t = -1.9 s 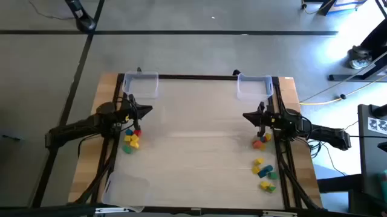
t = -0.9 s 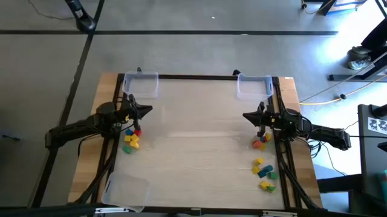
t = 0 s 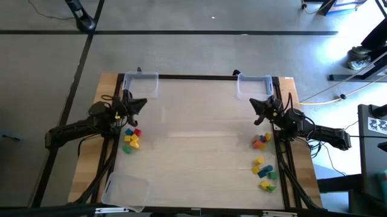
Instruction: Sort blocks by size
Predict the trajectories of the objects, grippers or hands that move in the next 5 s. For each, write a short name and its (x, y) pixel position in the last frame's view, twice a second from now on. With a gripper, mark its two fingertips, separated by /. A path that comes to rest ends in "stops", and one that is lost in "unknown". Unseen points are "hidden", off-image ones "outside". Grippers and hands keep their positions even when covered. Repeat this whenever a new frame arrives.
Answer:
robot's left gripper: (147, 100)/(147, 101) (152, 94)/(152, 95) (147, 109)/(148, 110) (143, 118)/(148, 122) (136, 125)/(143, 129) (133, 129)/(141, 134) (136, 131)/(141, 135) (145, 126)/(148, 129) (153, 89)/(157, 92) (142, 80)/(146, 82) (142, 79)/(147, 82)

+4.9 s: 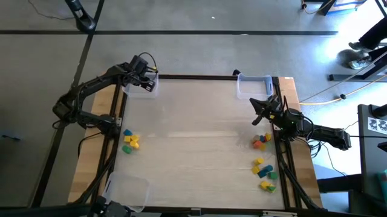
robot's left gripper: (142, 80)/(146, 82) (141, 77)/(148, 81) (151, 93)/(156, 99) (151, 112)/(156, 118) (148, 122)/(153, 129) (139, 128)/(144, 135) (133, 133)/(139, 140) (132, 136)/(137, 142) (134, 138)/(136, 141) (146, 124)/(148, 127) (148, 96)/(151, 99)

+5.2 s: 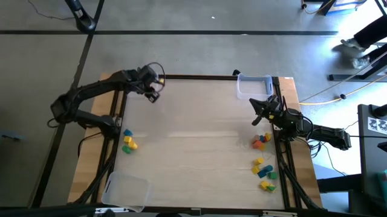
robot's left gripper: (148, 87)/(151, 90) (142, 77)/(146, 80) (142, 83)/(149, 89) (137, 110)/(143, 116) (129, 123)/(136, 129) (123, 127)/(130, 133) (123, 129)/(128, 136) (126, 133)/(132, 140) (137, 131)/(141, 138) (129, 130)/(134, 137) (125, 134)/(129, 140)

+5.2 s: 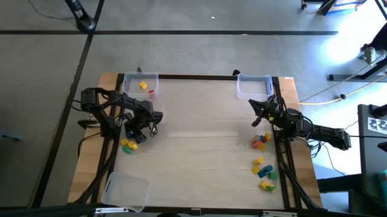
blue cube: (129, 134) hidden hidden hidden hidden hidden (146, 81) stops
robot's left gripper: (127, 135)/(129, 138) (149, 114)/(151, 118) (156, 83)/(159, 86) (153, 80)/(156, 83) (152, 80)/(158, 86) (142, 117)/(145, 123) (129, 129)/(133, 135) (127, 133)/(130, 139) (124, 137)/(125, 139) (124, 140)/(124, 140) (123, 142)/(123, 143)

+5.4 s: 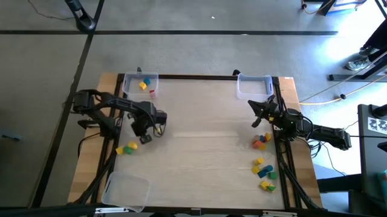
robot's left gripper: (136, 134)/(136, 134) (140, 125)/(141, 126) (134, 133)/(139, 139) (131, 142)/(135, 148) (132, 143)/(136, 149) (133, 144)/(135, 148) (130, 153)/(132, 157) (118, 177)/(121, 181) (123, 181)/(125, 185) (124, 179)/(127, 184) (120, 179)/(125, 187)

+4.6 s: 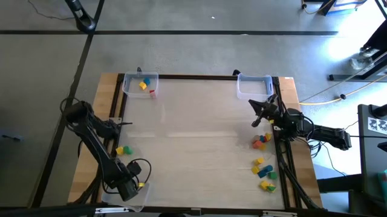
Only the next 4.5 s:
robot's left gripper: (123, 179)/(127, 185) (120, 174)/(125, 181) (127, 150)/(132, 156) (124, 144)/(128, 151) (123, 141)/(128, 148) (125, 144)/(130, 151) (124, 144)/(128, 151) (124, 147)/(126, 151) (125, 147)/(127, 150) (123, 159)/(125, 162)
robot's right gripper: (249, 101)/(249, 101) (248, 102)/(248, 101) (248, 102)/(248, 101) (248, 102)/(248, 101) (248, 102)/(248, 101) (247, 104)/(247, 103) (245, 106)/(248, 101) (246, 105)/(249, 100) (248, 102)/(252, 97) (256, 94)/(261, 89)

